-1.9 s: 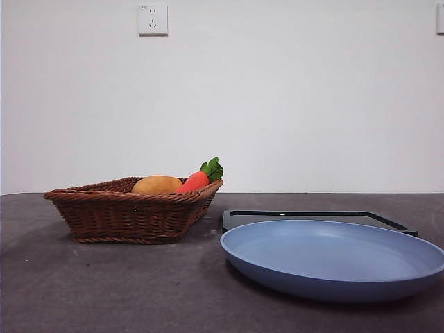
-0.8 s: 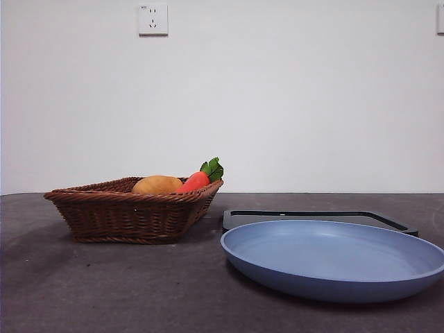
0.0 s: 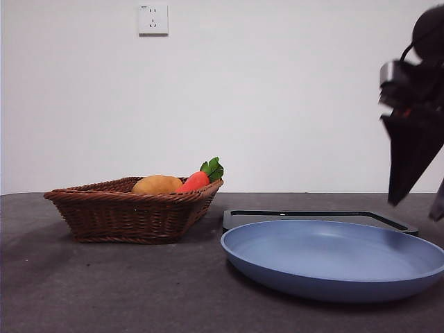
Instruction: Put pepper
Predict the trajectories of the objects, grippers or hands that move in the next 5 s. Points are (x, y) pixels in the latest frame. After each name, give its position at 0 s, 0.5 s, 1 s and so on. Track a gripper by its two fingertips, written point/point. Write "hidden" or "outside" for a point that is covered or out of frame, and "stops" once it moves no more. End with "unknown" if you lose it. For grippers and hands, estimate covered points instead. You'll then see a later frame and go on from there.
blue plate: (334, 261) (334, 261) (334, 253) (342, 172) (362, 90) (362, 91) (362, 90) (360, 95) (330, 134) (298, 162) (291, 163)
green pepper: hidden hidden hidden hidden hidden hidden hidden hidden (194, 109) (245, 123) (259, 150)
left gripper: outside outside outside (28, 83)/(69, 49) (105, 163)/(147, 154) (110, 210)/(150, 206) (117, 212)/(142, 209) (124, 182)/(143, 182) (176, 112)/(203, 115) (224, 127)/(253, 132) (231, 141)/(265, 135)
right gripper: (393, 205)/(432, 219) (389, 240)/(422, 248) (397, 230)/(414, 236) (410, 158)/(418, 162) (441, 76)/(443, 82) (443, 76)/(443, 82) (442, 76)/(443, 82) (440, 81)/(443, 87) (406, 128)/(412, 131) (371, 158)/(377, 161) (366, 159)/(372, 162)

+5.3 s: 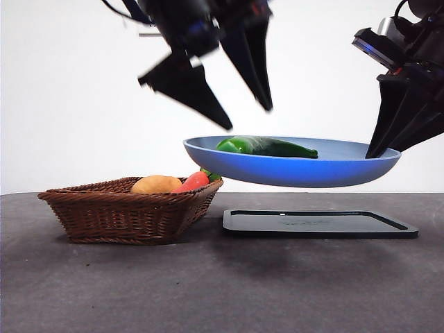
blue plate: (292, 162) (317, 168) (312, 208) (312, 213) stops
green pepper: (265, 148) (298, 160) (298, 202) (300, 207) stops
right gripper: (368, 157)/(374, 162) (383, 167)/(389, 170) (370, 208)/(375, 211) (368, 200)/(384, 207) (393, 58)/(416, 71) outside outside outside outside outside outside

